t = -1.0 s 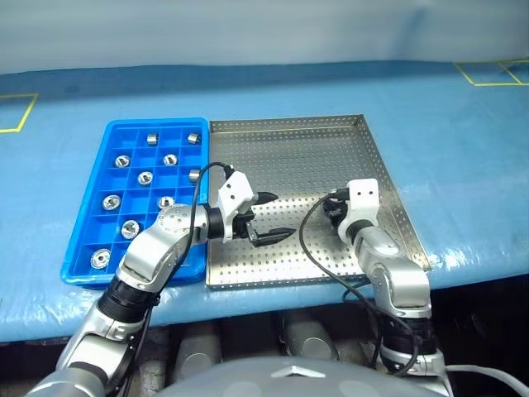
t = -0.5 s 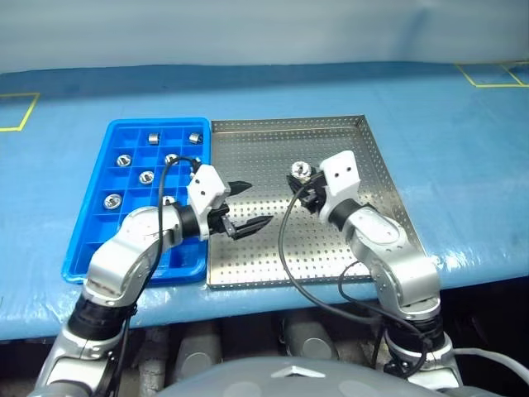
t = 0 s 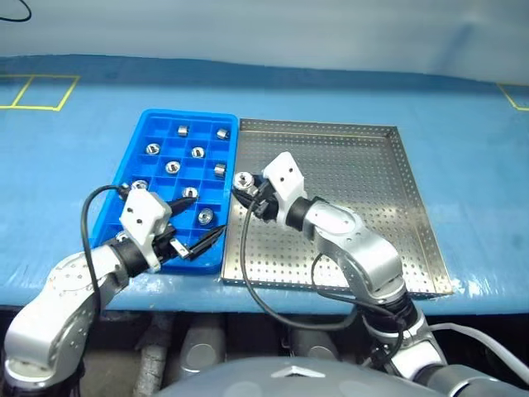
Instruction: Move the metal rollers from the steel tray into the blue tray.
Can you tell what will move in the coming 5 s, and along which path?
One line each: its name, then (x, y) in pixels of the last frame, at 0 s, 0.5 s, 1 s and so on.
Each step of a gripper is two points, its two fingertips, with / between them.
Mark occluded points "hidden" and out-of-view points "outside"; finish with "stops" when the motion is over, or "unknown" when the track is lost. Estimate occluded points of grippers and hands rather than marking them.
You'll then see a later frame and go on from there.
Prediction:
metal roller: (243, 180) (200, 213) (194, 220) (189, 222) (184, 225) (189, 222) (191, 237) (181, 241) hidden hidden hidden
left gripper: (197, 198)/(226, 225) (163, 222)/(199, 242) (165, 219)/(202, 241) (169, 217)/(204, 239) (172, 214)/(206, 238) (177, 212)/(209, 237) (180, 208)/(211, 236) (191, 181)/(225, 203) (249, 160)/(278, 183) (255, 179)/(279, 204) (244, 186)/(269, 211)
right gripper: (232, 190)/(252, 175) (193, 226)/(212, 208) (187, 232)/(205, 214) (183, 235)/(201, 217) (179, 237)/(196, 219) (183, 235)/(201, 217) (183, 240)/(204, 223) (259, 191)/(269, 184) (330, 199)/(348, 201) (318, 217)/(360, 210) (299, 216)/(336, 203)

